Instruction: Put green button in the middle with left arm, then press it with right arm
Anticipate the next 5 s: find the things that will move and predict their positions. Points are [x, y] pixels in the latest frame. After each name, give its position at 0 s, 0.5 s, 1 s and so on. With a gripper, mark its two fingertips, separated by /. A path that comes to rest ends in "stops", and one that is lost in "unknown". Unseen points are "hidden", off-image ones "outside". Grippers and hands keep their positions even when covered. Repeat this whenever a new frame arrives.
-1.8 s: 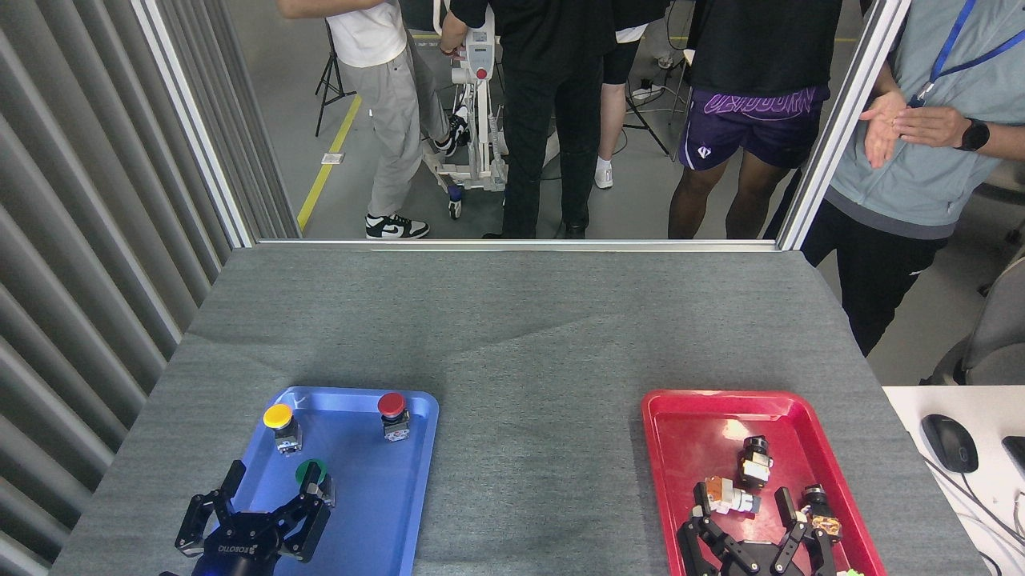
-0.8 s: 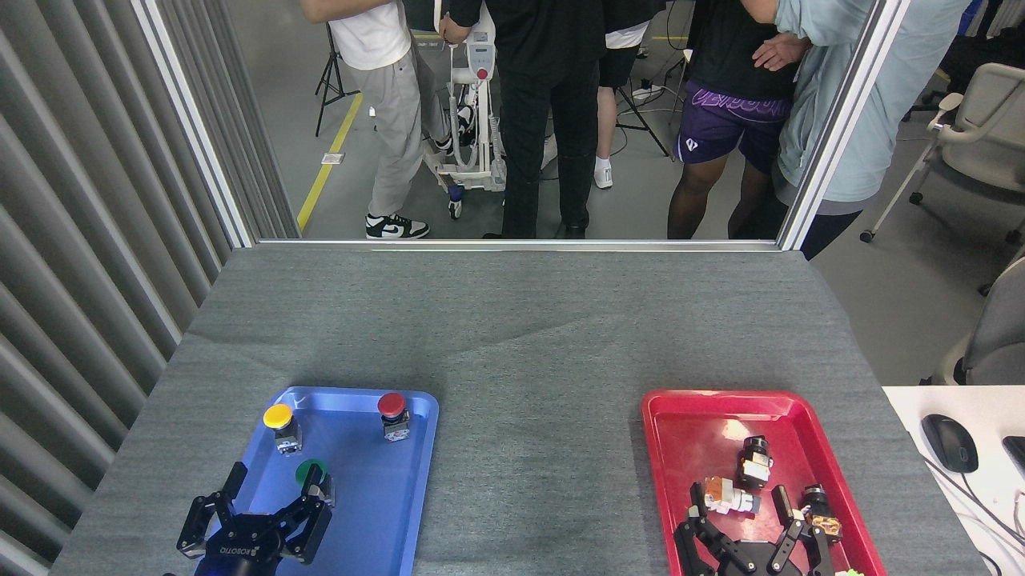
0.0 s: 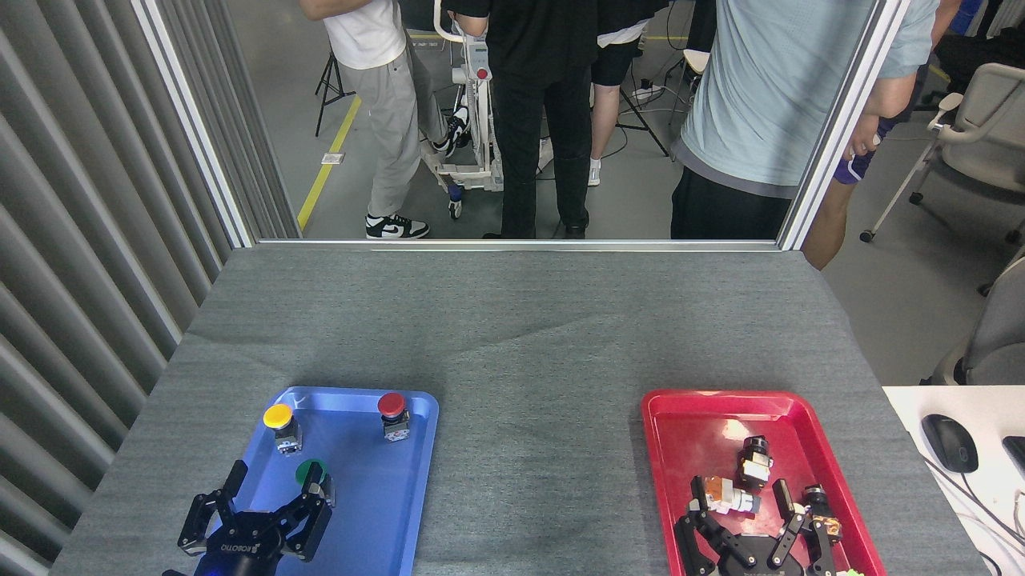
green push button: [315, 483] [315, 483] [315, 483] [315, 483] [315, 483] [315, 483] [315, 483] [320, 482] [331, 476] [337, 466] [344, 460]
robot's left gripper: [243, 457]/[311, 457] [243, 455]/[311, 456] [247, 457]/[314, 459] [251, 469]/[317, 470] [274, 494]/[338, 493] [297, 491]/[356, 489] [294, 477]/[345, 474] [313, 471]/[331, 470] [332, 468]/[335, 468] [338, 449]/[338, 449] [348, 447]/[348, 447]

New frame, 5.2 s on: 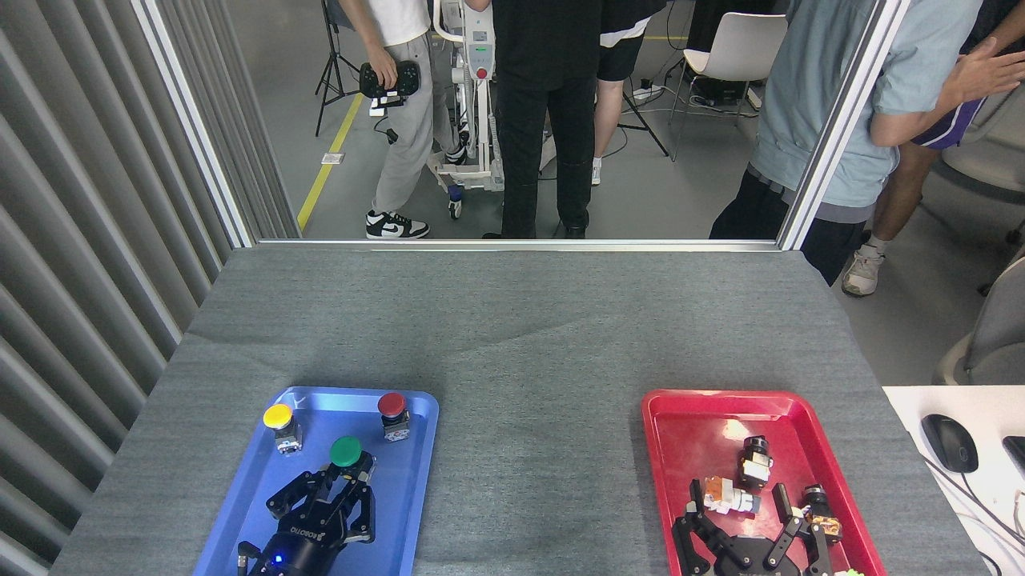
green push button: [349, 459] [363, 459] [421, 437] [508, 435] [547, 456] [540, 470] stops
robot's left gripper: [356, 446]/[356, 446] [372, 446]/[372, 446] [432, 424]/[432, 424] [520, 425]/[520, 425] [557, 445]/[557, 445] [547, 459]/[550, 461] [516, 452]/[566, 483] [498, 426]/[552, 458] [299, 424]/[367, 427] [227, 462]/[298, 461] [228, 460]/[299, 458]

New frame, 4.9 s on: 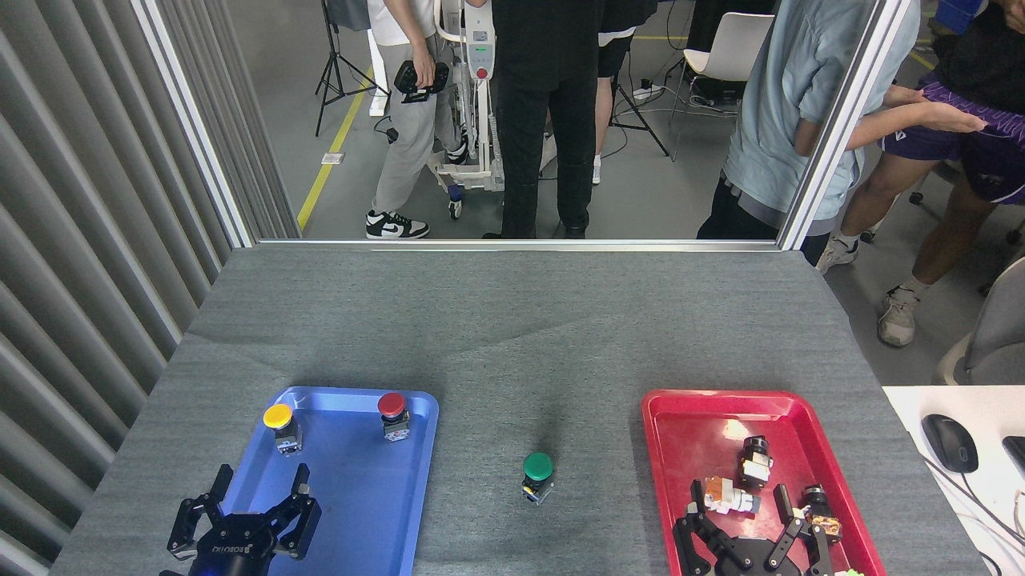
robot's right gripper: [774, 484]/[697, 482] [774, 486]/[697, 484] [773, 486]/[696, 484] [773, 486]/[696, 484] [773, 486]/[696, 484] [773, 486]/[696, 484] [773, 487]/[696, 484] [774, 486]/[697, 484] [774, 486]/[697, 483] [774, 486]/[697, 483] [744, 472]/[711, 472]

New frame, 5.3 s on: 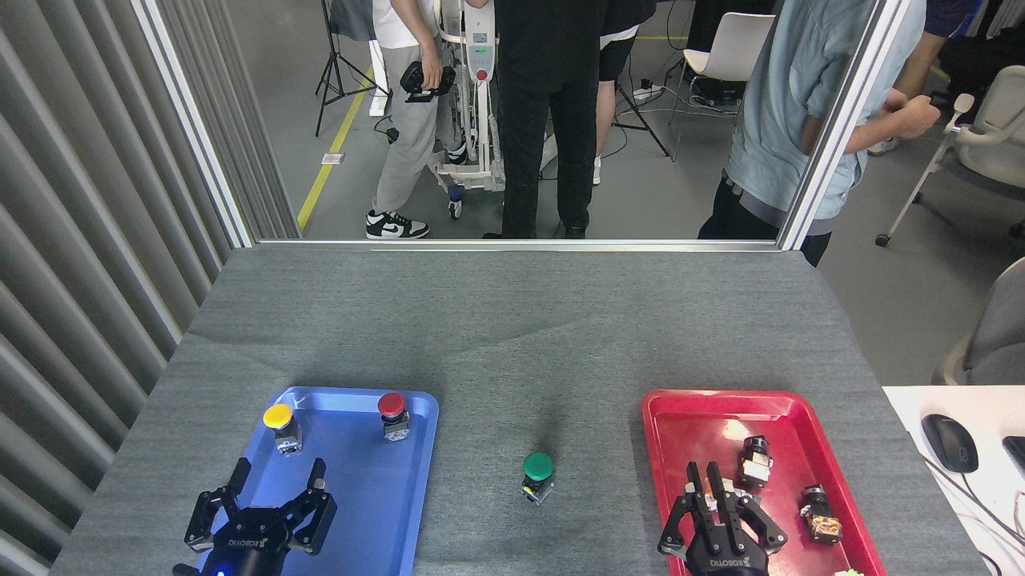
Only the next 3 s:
robot's right gripper: [703, 462]/[698, 463] [627, 443]/[627, 443] [555, 442]/[555, 442] [541, 466]/[541, 466] [553, 432]/[553, 432] [691, 457]/[621, 461] [731, 476]/[658, 478]

